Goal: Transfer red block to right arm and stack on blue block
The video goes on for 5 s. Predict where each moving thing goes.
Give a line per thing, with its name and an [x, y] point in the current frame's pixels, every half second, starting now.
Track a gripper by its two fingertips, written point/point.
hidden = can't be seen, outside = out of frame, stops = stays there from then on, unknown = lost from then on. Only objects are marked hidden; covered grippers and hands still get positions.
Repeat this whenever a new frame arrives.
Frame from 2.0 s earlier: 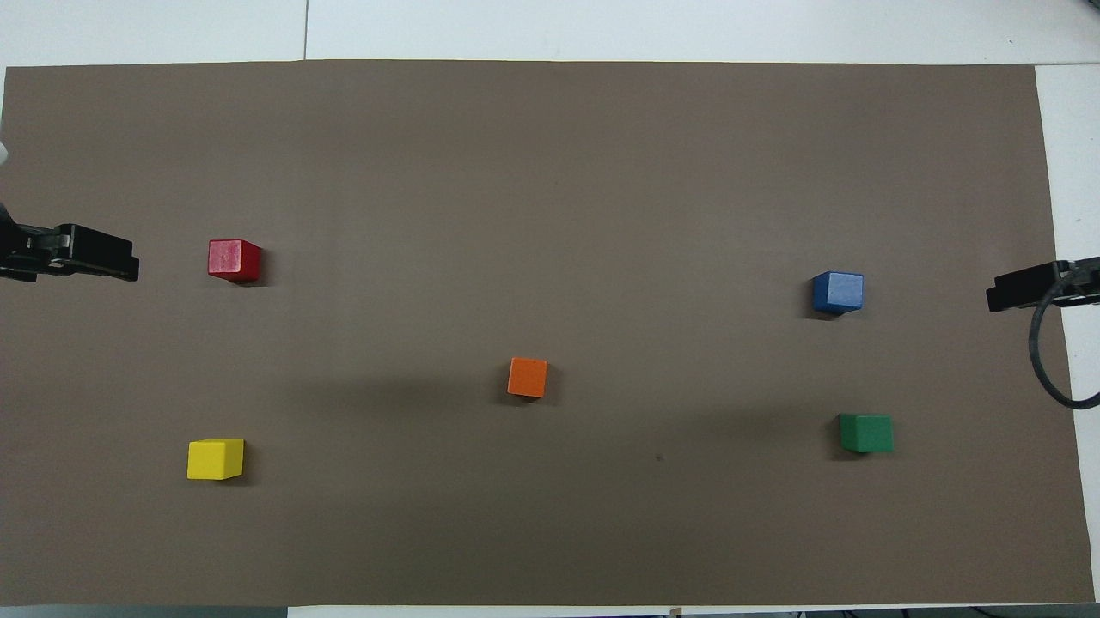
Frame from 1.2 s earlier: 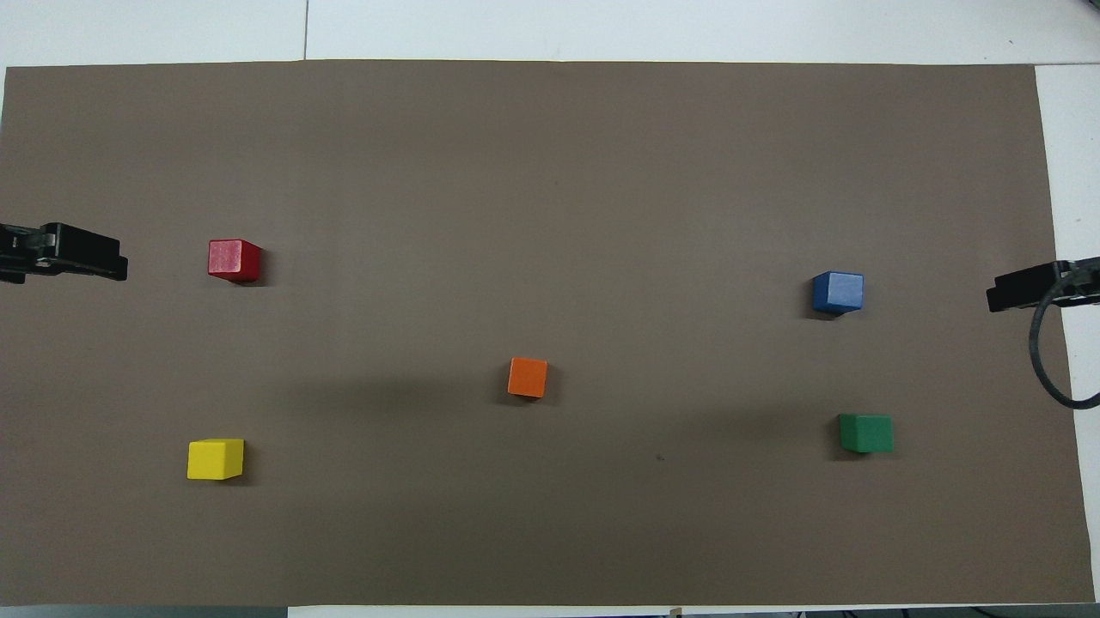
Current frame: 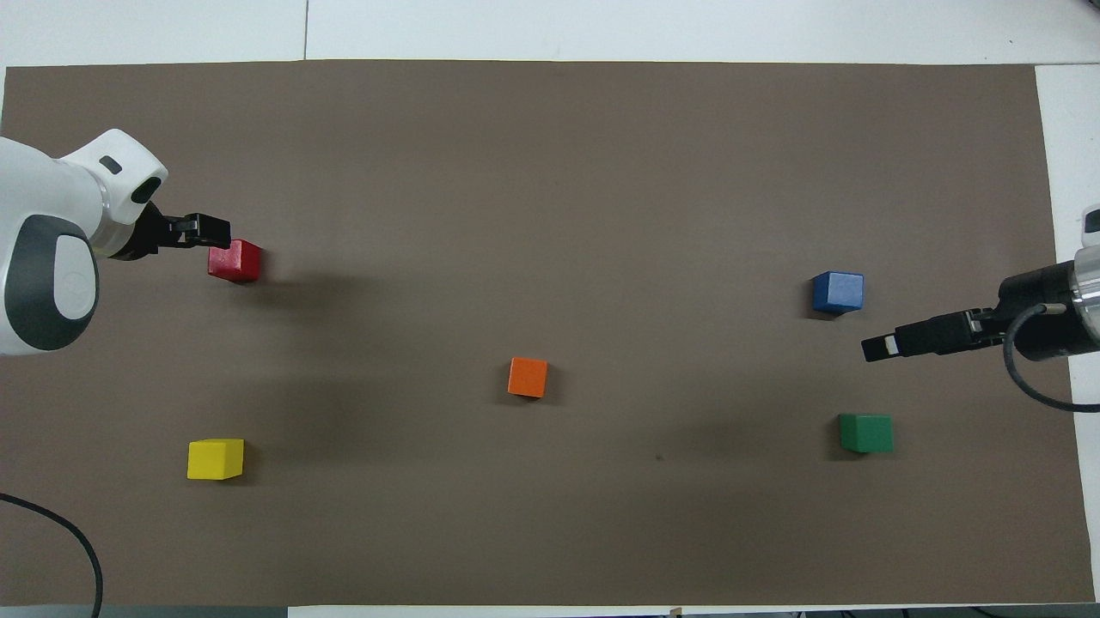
red block: [234, 259] [234, 259] [234, 259] [235, 263] [252, 265] [352, 298] [446, 330] [474, 350] [471, 346] [469, 343] [479, 335]
robot's left gripper: [220, 241]/[153, 246] [244, 250]/[182, 253] [239, 247]/[198, 249] [245, 239]/[211, 249] [251, 238]/[221, 277] [421, 319]/[396, 372] [438, 299]/[438, 352] [456, 328]/[461, 380] [454, 324]/[460, 376] [453, 321]/[460, 376] [400, 276]/[415, 369]
robot's right gripper: [887, 343]/[851, 347] [802, 328]/[791, 325] [739, 335]/[752, 328] [658, 341]/[696, 328] [595, 344]/[650, 326] [513, 344]/[568, 316] [475, 341]/[531, 310] [460, 344]/[518, 312] [452, 343]/[494, 319] [452, 339]/[485, 320] [453, 332]/[481, 313]

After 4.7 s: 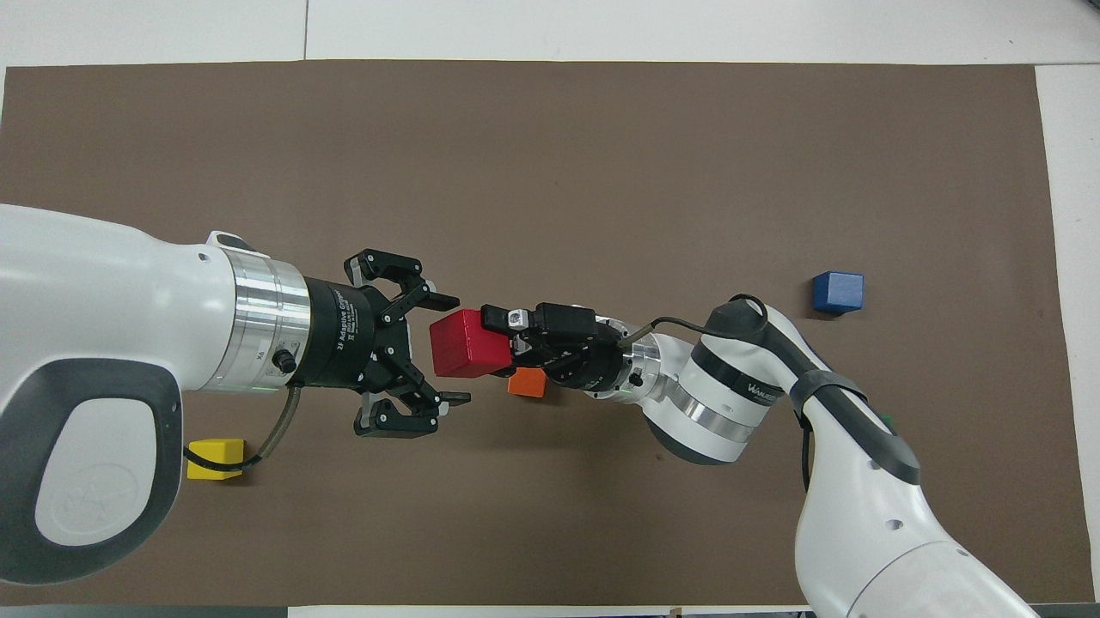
red block: [469, 343] [487, 329] [566, 343] [650, 359] [748, 371] [868, 338] [880, 293] [869, 286] [862, 284] stops
robot's left gripper: [448, 309]/[458, 391] [348, 254]/[355, 350] [244, 219]/[218, 303] [201, 214]/[129, 259] [164, 243]/[78, 270] [169, 274]/[79, 296] [148, 282]/[54, 297] [149, 281]/[56, 292] [152, 278]/[58, 288] [153, 276]/[58, 286] [144, 277]/[49, 287]
robot's right gripper: [451, 337]/[484, 318] [468, 325]/[489, 304] [554, 332]/[556, 310] [696, 362]/[674, 354] [817, 351]/[778, 354] [907, 306]/[861, 309] [900, 278]/[859, 280] [889, 269]/[848, 269] [879, 268]/[839, 268] [876, 271]/[836, 269] [894, 280]/[827, 277]

